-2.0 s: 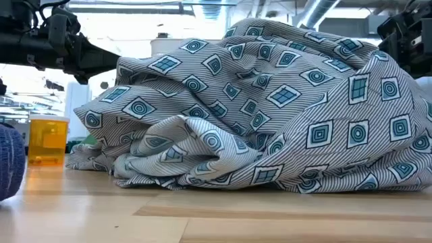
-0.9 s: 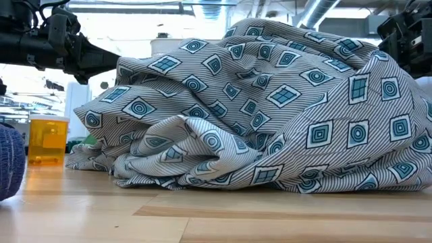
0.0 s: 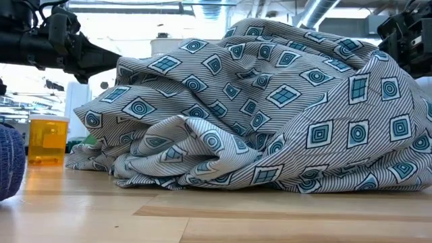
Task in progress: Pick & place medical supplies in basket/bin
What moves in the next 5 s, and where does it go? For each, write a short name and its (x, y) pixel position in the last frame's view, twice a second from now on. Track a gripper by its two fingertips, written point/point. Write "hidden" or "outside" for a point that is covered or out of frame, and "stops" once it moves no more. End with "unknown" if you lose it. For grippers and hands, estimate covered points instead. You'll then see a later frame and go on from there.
robot's left gripper: (123, 63)/(122, 59) (120, 52)/(121, 45) (121, 52)/(121, 44) (119, 61)/(121, 53) (118, 13)/outside (103, 13)/(122, 11) (68, 84)/(95, 86) (81, 111)/(106, 113) (79, 129)/(103, 130) (79, 139)/(103, 140) (82, 143)/(96, 144)
robot's right gripper: (335, 61)/(330, 66) (335, 61)/(330, 66) (331, 52)/(327, 59) (326, 50)/(325, 62) (336, 18)/(331, 31) (339, 10)/(333, 26) (342, 4)/(336, 20) outside/(343, 8) outside/(346, 3) stops

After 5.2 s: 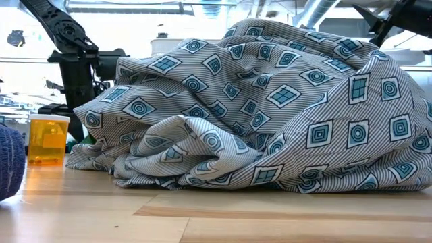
green roll: (93, 144) hidden (107, 80) (131, 1) hidden hidden hidden hidden hidden hidden hidden
robot's left gripper: (84, 143)/(94, 144) (100, 130)/(109, 127) (99, 86)/(103, 75) (124, 3)/outside outside outside outside outside outside stops
robot's right gripper: outside/(347, 2) outside outside outside outside outside outside outside outside outside outside

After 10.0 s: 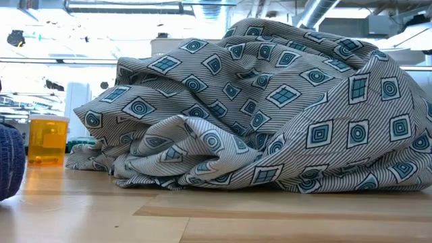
robot's right gripper: outside (354, 34)/(378, 43) (336, 59)/(358, 63) (323, 93)/(343, 95) (325, 114)/(346, 114) (325, 126)/(345, 125) (327, 128)/(347, 127) (329, 128)/(344, 127) (332, 128)/(342, 127) (332, 119)/(341, 119) (336, 83)/(346, 86)

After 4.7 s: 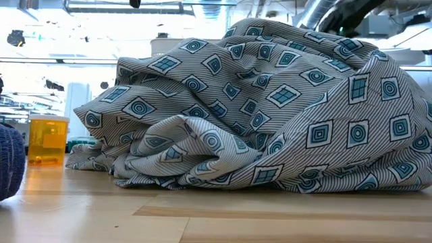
robot's right gripper: (334, 109)/(343, 109) (349, 65)/(360, 69) (396, 30)/(411, 36) outside outside outside outside outside outside outside outside

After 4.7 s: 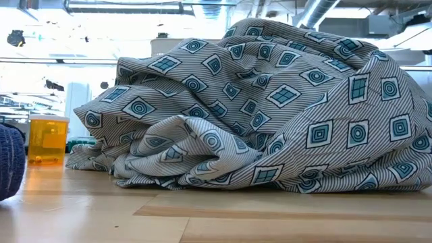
dark blue bandage roll: (7, 162) (7, 162) (7, 162) (7, 162) (10, 153) (26, 111) hidden hidden hidden hidden hidden
robot's left gripper: outside outside outside outside outside (26, 108)/(33, 82) outside outside outside outside outside

